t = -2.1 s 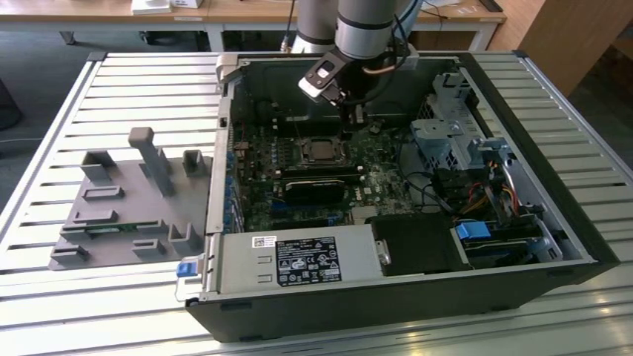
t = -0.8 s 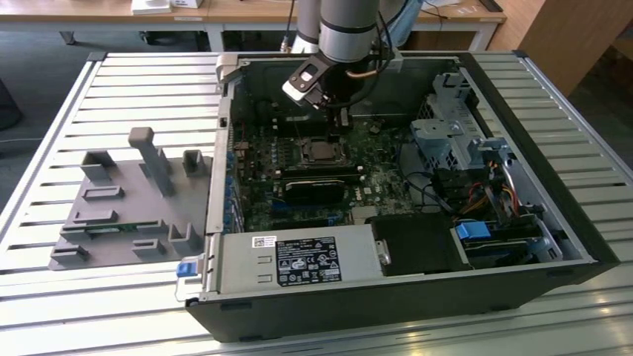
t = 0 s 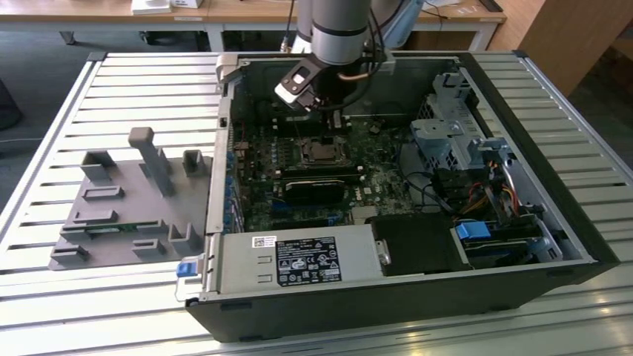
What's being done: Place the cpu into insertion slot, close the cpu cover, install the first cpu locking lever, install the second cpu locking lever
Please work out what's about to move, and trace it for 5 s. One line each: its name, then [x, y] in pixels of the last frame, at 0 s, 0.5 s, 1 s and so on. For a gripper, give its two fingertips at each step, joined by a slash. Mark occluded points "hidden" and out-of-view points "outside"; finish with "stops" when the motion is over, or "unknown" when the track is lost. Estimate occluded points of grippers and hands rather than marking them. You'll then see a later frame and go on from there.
gripper: [326, 149]/[326, 148] [322, 149]/[322, 149] [318, 150]/[318, 150] [314, 151]/[314, 151] [313, 153]/[313, 152] [313, 154]/[313, 153] [313, 155]/[313, 155] [314, 155]/[314, 155] [315, 153]/[315, 153] stops

